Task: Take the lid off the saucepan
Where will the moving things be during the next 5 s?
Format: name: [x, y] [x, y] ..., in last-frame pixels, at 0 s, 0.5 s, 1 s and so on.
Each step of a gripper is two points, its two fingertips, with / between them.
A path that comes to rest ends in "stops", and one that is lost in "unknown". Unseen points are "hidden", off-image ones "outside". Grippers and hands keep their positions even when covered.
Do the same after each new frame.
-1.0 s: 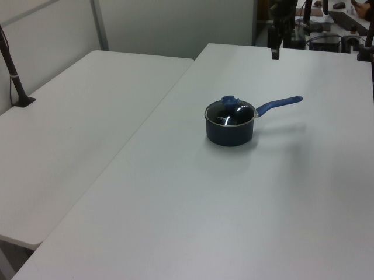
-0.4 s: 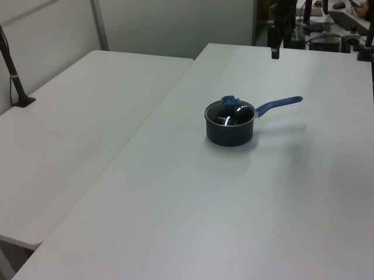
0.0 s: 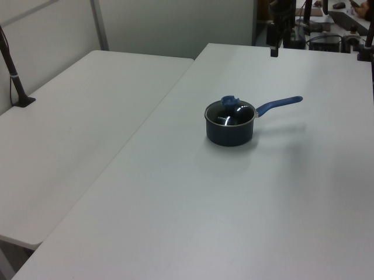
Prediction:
glass lid with blue knob: [230, 111] [230, 111] [230, 111] [230, 111] [230, 111] [230, 111] [230, 112] [229, 113] [235, 103] [234, 105] [257, 146]
gripper: [286, 45]/[275, 57] [283, 48]/[271, 59] [263, 58]/[247, 68] [250, 80]/[234, 91] [241, 92]/[224, 103] [238, 95]/[221, 105] [235, 99]/[222, 107] [234, 100]/[223, 107] [239, 88]/[228, 95] [236, 88]/[226, 96] [260, 129]/[254, 141]

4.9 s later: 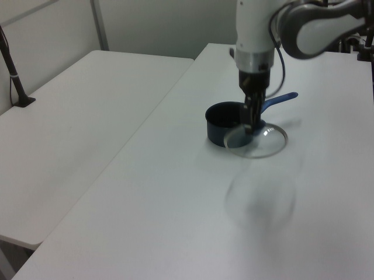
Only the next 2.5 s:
glass lid with blue knob: [256, 139] [260, 177] [258, 187] stops
gripper: [255, 121]/[249, 132] [260, 160]/[253, 173] [259, 171]/[252, 185] [260, 172]/[252, 187] [260, 139]/[249, 159] [271, 79]/[262, 94]

